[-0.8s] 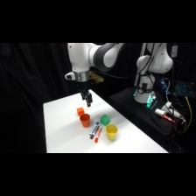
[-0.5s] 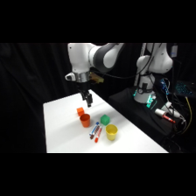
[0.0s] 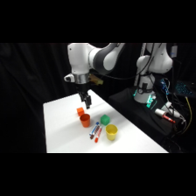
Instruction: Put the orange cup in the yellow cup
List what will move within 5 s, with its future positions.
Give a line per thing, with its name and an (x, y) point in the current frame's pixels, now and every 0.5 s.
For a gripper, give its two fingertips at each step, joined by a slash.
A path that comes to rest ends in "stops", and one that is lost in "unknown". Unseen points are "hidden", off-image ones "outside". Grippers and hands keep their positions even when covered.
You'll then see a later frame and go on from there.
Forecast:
orange cup: (85, 120) (85, 120) (85, 120) (85, 120) (85, 120) (86, 121) (85, 121) (83, 117) (84, 113) (91, 115) (99, 117)
black robot gripper: (88, 108)/(83, 101) (87, 115)/(82, 107) (87, 122)/(82, 113) (88, 126)/(83, 117) (88, 129)/(84, 120) (88, 128)/(85, 122) (87, 126)/(86, 123) (85, 121)/(84, 120) (86, 117)/(85, 116) (95, 118)/(94, 117) (103, 119)/(102, 118)

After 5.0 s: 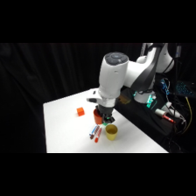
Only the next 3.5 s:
orange cup: (99, 117) (107, 118) (111, 122) (112, 127) (112, 130) stops
black robot gripper: (103, 119)/(102, 118) (111, 121)/(110, 119) (116, 124)/(115, 122) (118, 128)/(116, 127) (119, 133)/(113, 127) (119, 131)/(108, 123) (113, 126)/(102, 116) (108, 122)/(97, 112)

